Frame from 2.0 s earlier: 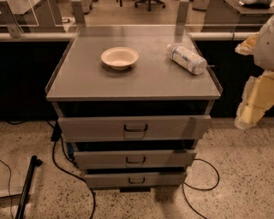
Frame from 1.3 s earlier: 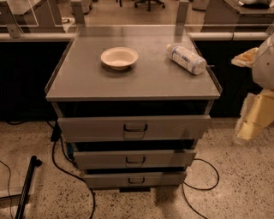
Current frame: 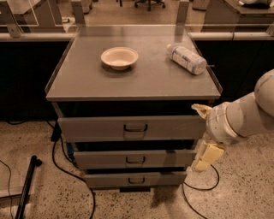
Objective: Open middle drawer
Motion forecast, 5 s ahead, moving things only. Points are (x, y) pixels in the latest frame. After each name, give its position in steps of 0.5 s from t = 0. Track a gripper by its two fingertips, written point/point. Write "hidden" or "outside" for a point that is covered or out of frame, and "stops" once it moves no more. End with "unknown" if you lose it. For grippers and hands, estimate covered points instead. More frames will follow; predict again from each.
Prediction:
robot gripper: (192, 106)/(196, 170) (188, 111)/(192, 174) (183, 122)/(187, 181) (178, 135)/(181, 189) (176, 142)/(177, 192) (171, 145)/(172, 193) (165, 148)/(166, 193) (163, 149)/(161, 191) (161, 149)/(158, 189) (159, 148)/(157, 188) (155, 143)/(151, 180)

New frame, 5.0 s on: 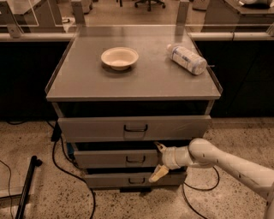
gray drawer with black handle: (135, 157) (135, 157) (135, 158) (135, 161) stops
robot gripper: (155, 143)/(151, 180) (154, 144)/(150, 178) (151, 148)/(147, 169) (150, 153)/(149, 164) (150, 157)/(149, 164) (150, 157)/(150, 160) (150, 157)/(150, 160) (151, 153)/(149, 164) (155, 145)/(150, 174) (160, 142)/(153, 181) (161, 145)/(156, 186)

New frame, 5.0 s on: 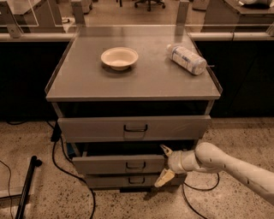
gray drawer with black handle: (134, 161) (134, 162) (134, 163) (134, 166) (134, 168) (134, 168) (134, 169) (134, 168) (134, 168) (134, 169) (134, 175)
robot gripper: (161, 145)/(156, 186) (157, 151)/(154, 175) (155, 156)/(154, 165) (155, 161)/(154, 169) (155, 165)/(155, 173) (156, 165)/(155, 173) (156, 165)/(155, 173) (158, 161)/(155, 175) (161, 152)/(157, 185) (167, 162)/(164, 182) (172, 175)/(171, 187)

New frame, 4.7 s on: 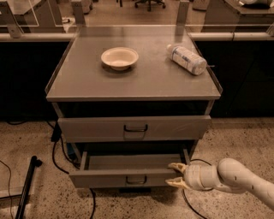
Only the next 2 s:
gray drawer with black handle: (134, 170) (134, 177) stops
robot gripper: (168, 166)/(166, 181) (174, 180)/(173, 190) (177, 181)/(175, 194) (178, 176)/(175, 196) (180, 171)/(176, 198)

